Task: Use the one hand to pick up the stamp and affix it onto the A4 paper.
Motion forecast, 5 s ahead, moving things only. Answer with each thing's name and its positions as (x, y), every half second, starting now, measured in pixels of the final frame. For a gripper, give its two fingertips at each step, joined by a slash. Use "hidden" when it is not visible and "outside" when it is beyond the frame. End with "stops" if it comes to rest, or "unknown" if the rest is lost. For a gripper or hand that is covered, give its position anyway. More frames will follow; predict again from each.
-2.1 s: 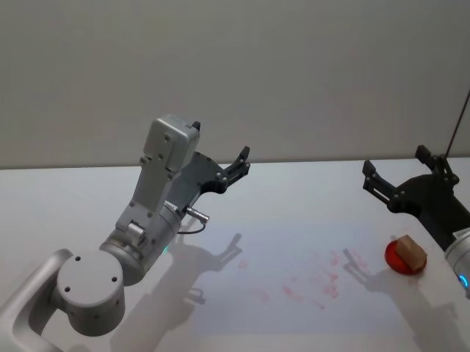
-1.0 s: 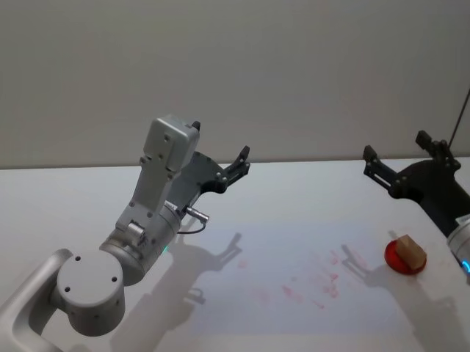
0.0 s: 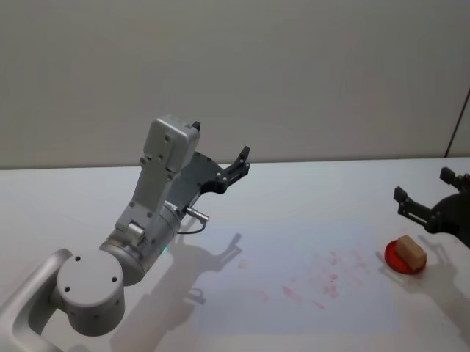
wooden stamp: (410, 252) (410, 252) (410, 252) (410, 252) (410, 252) (410, 252) (410, 252) (413, 252) (417, 253) (416, 249) (413, 239)
robot's right gripper: (397, 195)/(441, 176) (410, 228)/(451, 208) (418, 246)/(459, 227) (409, 249)/(449, 231) (400, 250)/(439, 232) (393, 255)/(431, 235) (396, 256)/(427, 241) (405, 253)/(419, 246) (409, 256)/(418, 251) (411, 259)/(420, 254) (407, 245)/(416, 241)

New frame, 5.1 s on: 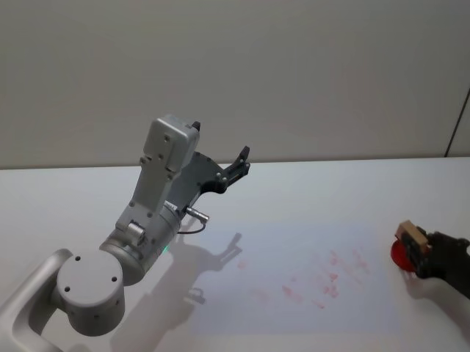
wooden stamp: (412, 237) (376, 215) (322, 234) (300, 250) (297, 260) (299, 258) (301, 257) (304, 242) (316, 212) (359, 217) (403, 222)
robot's right gripper: (404, 239)/(413, 235) (370, 218)/(378, 213) (316, 238)/(324, 232) (294, 253)/(302, 247) (291, 263)/(298, 256) (294, 269)/(301, 262) (296, 270)/(303, 264) (295, 243)/(302, 237) (306, 213)/(314, 208) (353, 214)/(361, 209) (397, 225)/(405, 220)

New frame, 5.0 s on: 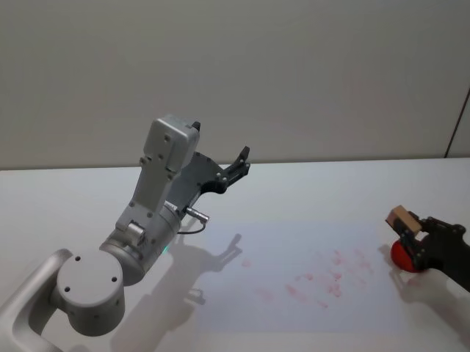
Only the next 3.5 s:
wooden stamp: (403, 222) (416, 232) (416, 240) (413, 246) stops
robot's right gripper: (397, 225)/(405, 220) (410, 235)/(419, 230) (409, 242)/(418, 237) (404, 249)/(413, 243) (405, 253)/(414, 247) (397, 253)/(421, 238) (392, 242)/(430, 221) (397, 233)/(437, 214)

